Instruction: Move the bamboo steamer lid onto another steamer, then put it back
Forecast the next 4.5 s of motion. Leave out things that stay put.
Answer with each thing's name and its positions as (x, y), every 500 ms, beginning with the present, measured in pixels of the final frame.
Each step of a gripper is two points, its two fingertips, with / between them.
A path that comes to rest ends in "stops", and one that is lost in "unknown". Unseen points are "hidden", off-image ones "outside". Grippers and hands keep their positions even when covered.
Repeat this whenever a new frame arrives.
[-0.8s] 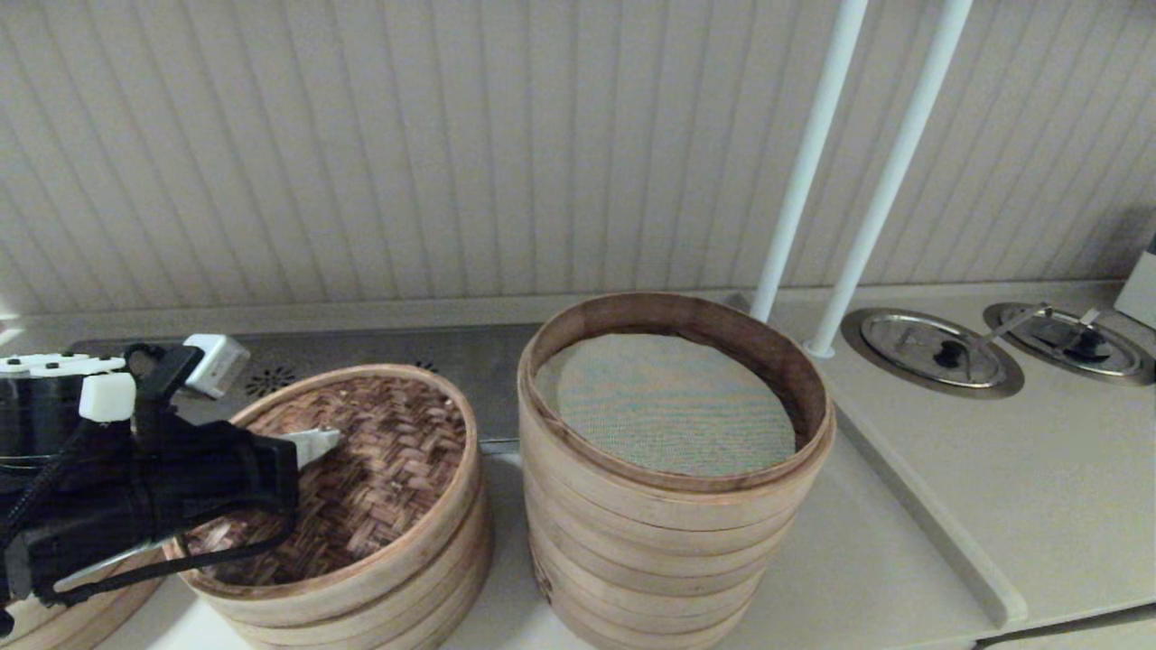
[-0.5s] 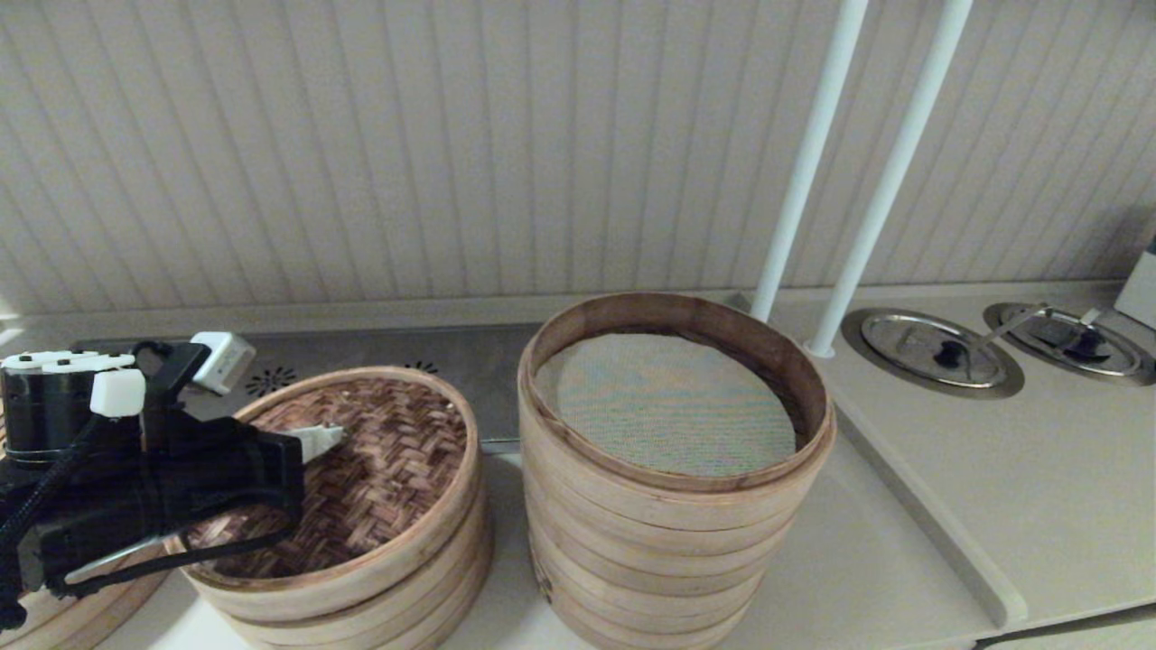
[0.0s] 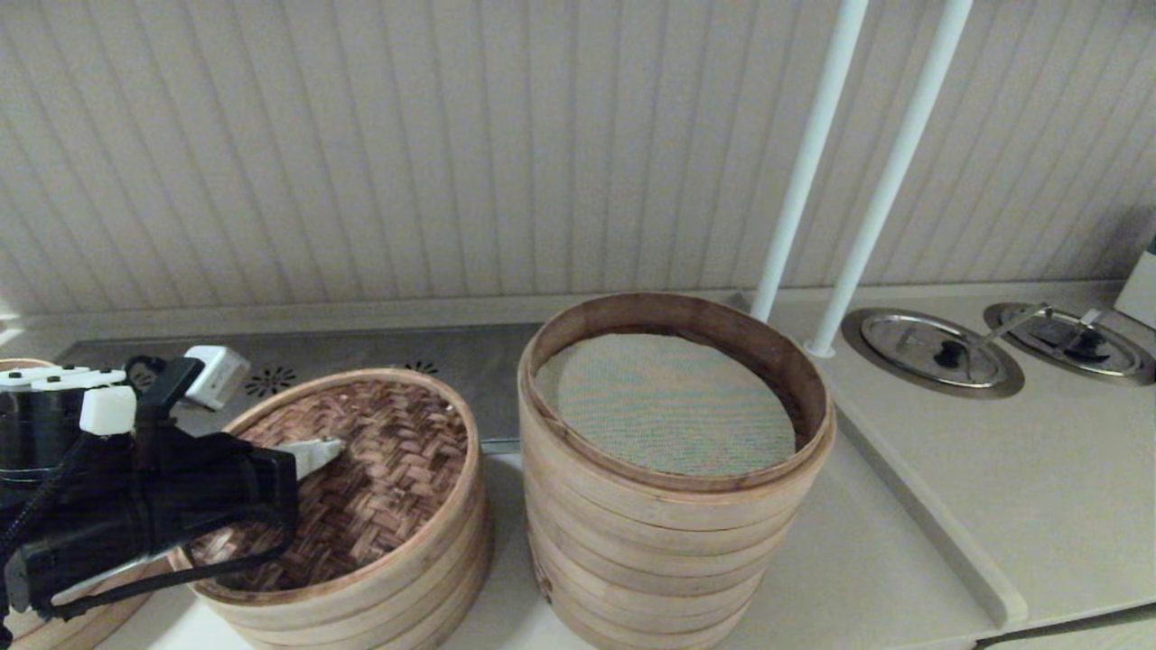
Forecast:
robot's left gripper: (364, 454)/(366, 454) (354, 453)/(378, 457) (310, 407)/(371, 416) (154, 431)/(214, 446) (73, 597)/(75, 597) outside outside outside outside outside

